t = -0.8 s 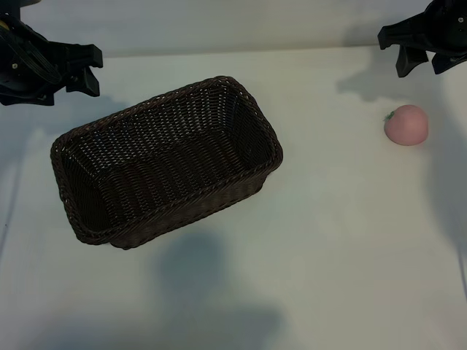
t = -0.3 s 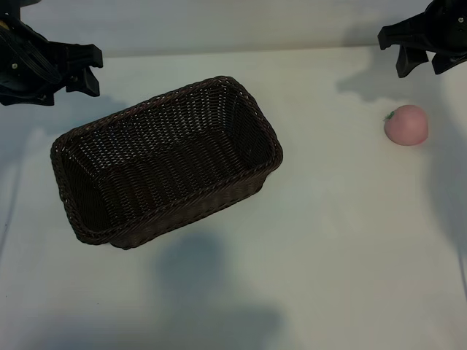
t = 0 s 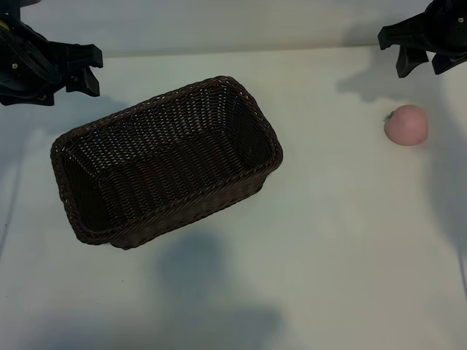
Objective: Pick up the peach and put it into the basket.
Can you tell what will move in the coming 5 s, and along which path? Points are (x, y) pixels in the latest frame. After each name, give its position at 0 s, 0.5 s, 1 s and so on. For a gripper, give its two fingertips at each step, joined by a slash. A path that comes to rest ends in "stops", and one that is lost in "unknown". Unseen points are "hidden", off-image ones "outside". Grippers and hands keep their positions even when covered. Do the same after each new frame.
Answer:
dark brown wicker basket: (166, 162) (166, 162) (166, 162) (166, 162) (166, 162) (177, 160) (192, 158) (206, 157) (222, 136) (237, 112) (244, 121)
robot's left gripper: (56, 96)/(93, 88) (56, 92)/(93, 84) (50, 113)/(88, 104) (42, 193)/(80, 180) (72, 195)/(105, 181) (79, 194)/(106, 182) (92, 190)/(97, 187) (118, 182)/(123, 180) (125, 122)/(130, 120) (162, 110)/(166, 109) (172, 124)/(176, 123)

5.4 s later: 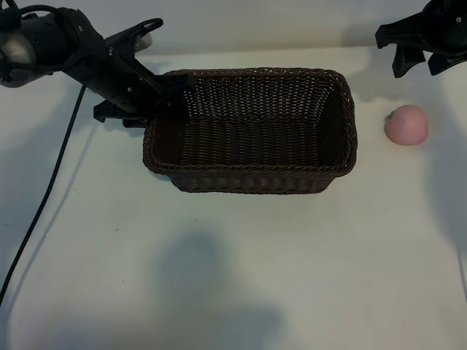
pink peach: (406, 125) (406, 125) (406, 125) (406, 125) (400, 128) (419, 85) (353, 99) (284, 116) (267, 131) (281, 135) (282, 136)
robot's left gripper: (166, 124)/(189, 117) (102, 83)/(137, 77) (67, 72)/(106, 68) (66, 75)/(105, 72) stops
robot's right gripper: (398, 72)/(430, 70) (397, 71)/(428, 70) (390, 95)/(420, 93) (402, 110)/(431, 110) (397, 126)/(401, 126) (420, 77)/(423, 77) (346, 71)/(349, 71) (266, 97)/(268, 97) (260, 126)/(271, 123) (272, 106)/(302, 98) (336, 77)/(368, 71)

